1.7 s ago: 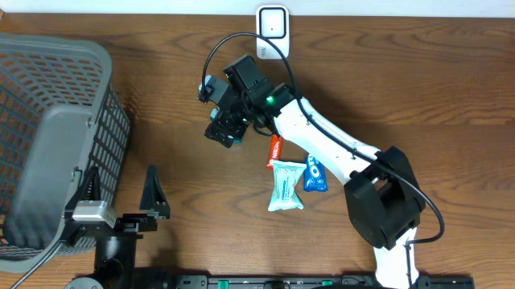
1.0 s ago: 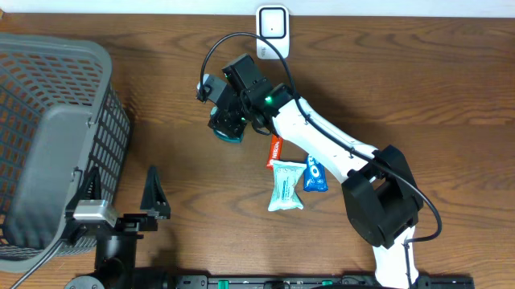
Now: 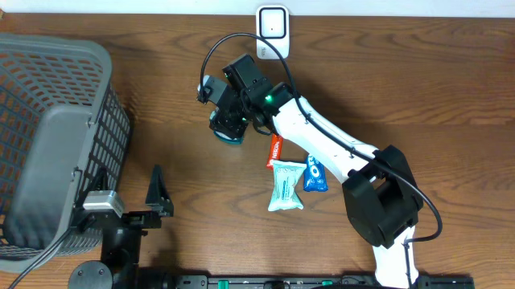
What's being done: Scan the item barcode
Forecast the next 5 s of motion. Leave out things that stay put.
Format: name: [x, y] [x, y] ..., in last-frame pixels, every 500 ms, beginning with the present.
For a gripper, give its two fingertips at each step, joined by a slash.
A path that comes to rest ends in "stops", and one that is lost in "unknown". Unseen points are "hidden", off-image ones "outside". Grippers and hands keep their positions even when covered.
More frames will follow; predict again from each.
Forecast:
teal mouthwash bottle: [227, 125] [226, 126] [225, 125] [225, 124] [235, 125] [244, 122] [249, 147] [249, 165] [244, 169] [243, 170] [257, 160]
robot's left gripper: [105, 167]/[156, 165] [105, 167]/[156, 165] [105, 167]/[156, 165] [105, 167]/[156, 165] [103, 165]/[155, 163] [123, 153]/[172, 158] [142, 158]/[184, 161] [144, 161]/[184, 163] stops
robot's right gripper: [212, 128]/[222, 110] [210, 131]/[222, 109] [212, 129]/[220, 114] [215, 122]/[220, 113] [230, 132]/[236, 122] [234, 119]/[240, 108] [241, 139]/[250, 132] [244, 149]/[252, 146] [239, 152]/[247, 148] [239, 152]/[246, 148] [244, 146]/[251, 143]

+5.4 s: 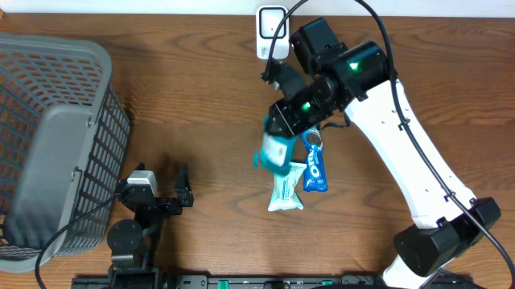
teal mouthwash bottle: [278, 145] hidden [296, 14] [329, 28] [370, 44] [410, 61] [505, 108] [502, 107] [503, 110] [507, 115] [509, 119]
robot's right gripper: [273, 127]/[283, 122] [281, 50]/[292, 42] [277, 10]/[285, 2] [275, 11]/[282, 3] [298, 21]/[305, 13] [402, 44]/[414, 39] [504, 81]/outside outside [513, 84]/outside [513, 87]/outside outside

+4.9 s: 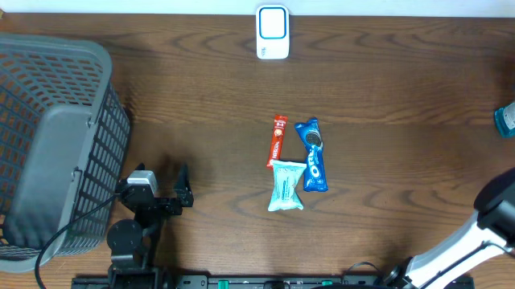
blue Oreo pack: [313, 155] [313, 155] [313, 155] [317, 158] [320, 162] [296, 167] [263, 152] [248, 139] [237, 131] [228, 126] [236, 127]
mint green wipes packet: [286, 185] [286, 185] [286, 185] [286, 185] [286, 185] [274, 189] [267, 191] stops
robot's right gripper: outside [409, 33]/[450, 31] [292, 117]/[324, 110] [298, 151]/[323, 143] [321, 155]/[322, 155] [308, 164]/[308, 164] [255, 155]/[255, 155] [237, 128]/[237, 128] [235, 128]/[235, 128] [226, 134]/[226, 134] [231, 133]/[231, 133]

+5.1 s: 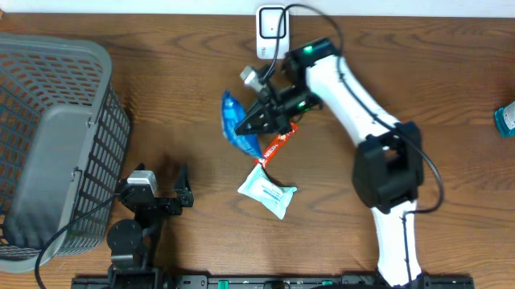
blue Oreo pack: [238, 127] [290, 108] [296, 92] [298, 74] [280, 40] [289, 43] [306, 56] [323, 69] [400, 112] [477, 156] [482, 158]
robot's right gripper: [239, 127]/[239, 127] [281, 103]/[281, 103] [281, 100]/[281, 100] [287, 68]/[287, 68] [272, 24]/[272, 24] [254, 35]/[255, 35] [259, 36]/[259, 36] [327, 49]/[327, 49] [444, 106]/[444, 106] [484, 138]/[501, 144] [415, 113]/[458, 124]

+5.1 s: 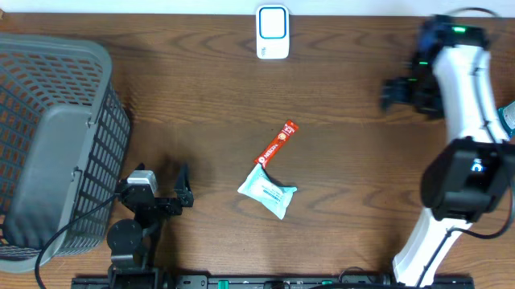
mint green wipes packet: [267, 191] [267, 191] [267, 191] [267, 191] [263, 189] [258, 185] [249, 121] [220, 132] [220, 128] [242, 67] [269, 35]
robot's right gripper: [384, 112]/[425, 119] [284, 158]/[313, 142] [250, 187]/[273, 157] [249, 211]/[268, 179] [269, 193]/[272, 190] [256, 190]/[257, 188] [244, 122]/[244, 121] [218, 139]/[216, 136] [215, 128]/[215, 127] [246, 59]/[248, 60] [258, 22]/[259, 24]

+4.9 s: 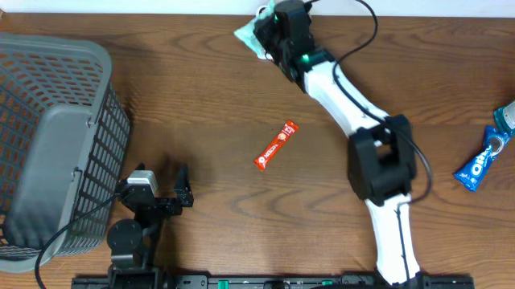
mint green wipes packet: [258, 32] [311, 48] [363, 65] [416, 81] [434, 101] [453, 121] [456, 124] stops
red Nescafe stick sachet: [276, 145] [276, 145] [276, 145] [276, 145] [276, 145] [276, 145] [276, 145] [276, 145] [270, 142] [263, 138] [255, 133]
robot's right gripper: [259, 24]/[260, 26] [259, 21]/[260, 23] [292, 50]/[293, 52] [426, 72]/[428, 74] [457, 118]/[459, 119] [422, 86]/[461, 102] [297, 82]/[335, 92] [268, 120]/[289, 133] [267, 133]/[284, 145] [281, 156]/[281, 156] [251, 130]/[251, 130]

